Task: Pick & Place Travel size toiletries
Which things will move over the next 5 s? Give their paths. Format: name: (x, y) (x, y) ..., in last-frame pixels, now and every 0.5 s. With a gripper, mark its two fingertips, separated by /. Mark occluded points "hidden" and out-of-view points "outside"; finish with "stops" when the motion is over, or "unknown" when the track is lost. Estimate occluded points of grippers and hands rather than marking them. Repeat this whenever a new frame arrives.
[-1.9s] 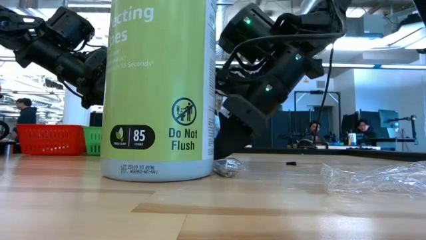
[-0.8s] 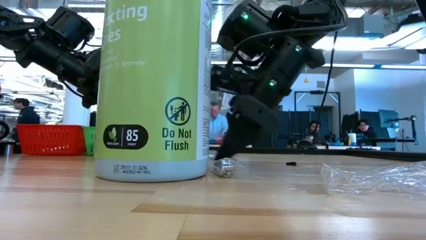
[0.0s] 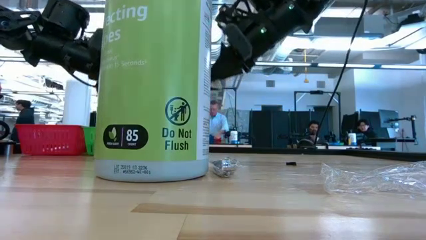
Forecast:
robot's left gripper: (142, 85)/(143, 78) (150, 46)/(149, 37) (165, 35)/(163, 27) (175, 35)/(173, 27) (191, 33)/(190, 25) (191, 30)/(190, 28) (178, 44)/(178, 42) (144, 76)/(145, 74) (130, 97)/(132, 96) (107, 98)/(109, 98) (83, 109)/(86, 108)
robot's right gripper: (206, 82)/(207, 82) (192, 44)/(194, 46) (190, 36)/(192, 37) (190, 36)/(192, 38) (190, 37)/(192, 38) (188, 43)/(193, 47) (198, 62)/(201, 63) (215, 87)/(218, 87) (240, 109)/(242, 109) (241, 110)/(244, 110) (252, 118)/(255, 118)

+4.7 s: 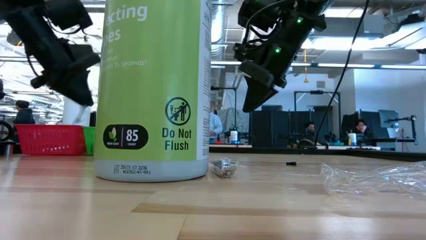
green disinfecting wipes canister: (154, 87) (154, 87) (154, 87) (154, 87) (154, 87) (154, 87) (154, 87) (144, 88) (128, 89) (107, 91) (104, 91)
plastic-wrapped silver toiletry: (224, 167) (224, 167) (224, 167) (224, 167) (224, 167) (223, 167) (221, 167) (213, 166) (202, 164) (200, 162) (216, 137)
small clear toiletry packet: (81, 114) (73, 118) (66, 121) hidden hidden hidden hidden hidden hidden hidden hidden
robot's left gripper: (91, 105)/(93, 104) (76, 112)/(80, 111) (74, 116)/(78, 116) (75, 122)/(82, 121) (84, 117)/(92, 115) (85, 116)/(94, 114) (87, 115)/(96, 113) (90, 115)/(98, 112) (91, 114)/(99, 112) (91, 114)/(100, 111) (105, 108)/(112, 104)
robot's right gripper: (244, 112)/(247, 112) (258, 124)/(260, 124) (255, 120)/(256, 121) (262, 135)/(260, 135) (254, 167)/(247, 161) (239, 152)/(232, 148) (224, 162)/(222, 160) (216, 157)/(220, 158) (212, 200)/(219, 188) (223, 191)/(224, 189) (237, 142)/(238, 141)

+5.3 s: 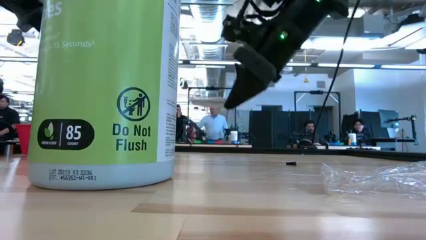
plastic-wrapped silver toiletry: (212, 103) (197, 47) (188, 18) (185, 11) (185, 11) (184, 11) (185, 11) hidden hidden hidden hidden
robot's left gripper: (124, 94)/(130, 89) (145, 69)/(149, 62) (162, 41)/(162, 31) (182, 32)/(181, 22) (183, 17)/(181, 6) (191, 13)/(190, 7) (190, 10)/(190, 8) (170, 31)/(170, 29) (132, 65)/(133, 64) (108, 92)/(109, 91) (92, 102)/(94, 101)
robot's right gripper: (227, 110)/(229, 109) (208, 48)/(210, 48) (194, 21)/(196, 22) (193, 22)/(195, 23) (193, 24)/(194, 25) (193, 23)/(194, 25) (193, 25)/(196, 27) (201, 45)/(205, 46) (220, 75)/(224, 75) (231, 88)/(234, 87) (233, 90)/(236, 89)

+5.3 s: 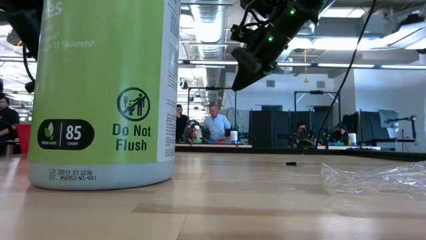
robot's left gripper: (89, 109)/(91, 108) (82, 114)/(84, 114) (77, 119)/(81, 119) (75, 120)/(83, 120) (90, 106)/(99, 106) (128, 67)/(133, 64) (133, 65)/(135, 63) (122, 60)/(121, 55) (118, 53)/(116, 48) (120, 60)/(118, 56) (121, 69)/(119, 66)
robot's right gripper: (233, 90)/(237, 90) (234, 91)/(237, 90) (235, 91)/(238, 90) (237, 93)/(240, 92) (248, 76)/(251, 76) (277, 54)/(279, 57) (300, 45)/(300, 48) (318, 37)/(317, 41) (332, 43)/(330, 47) (329, 61)/(328, 67) (329, 62)/(328, 66)

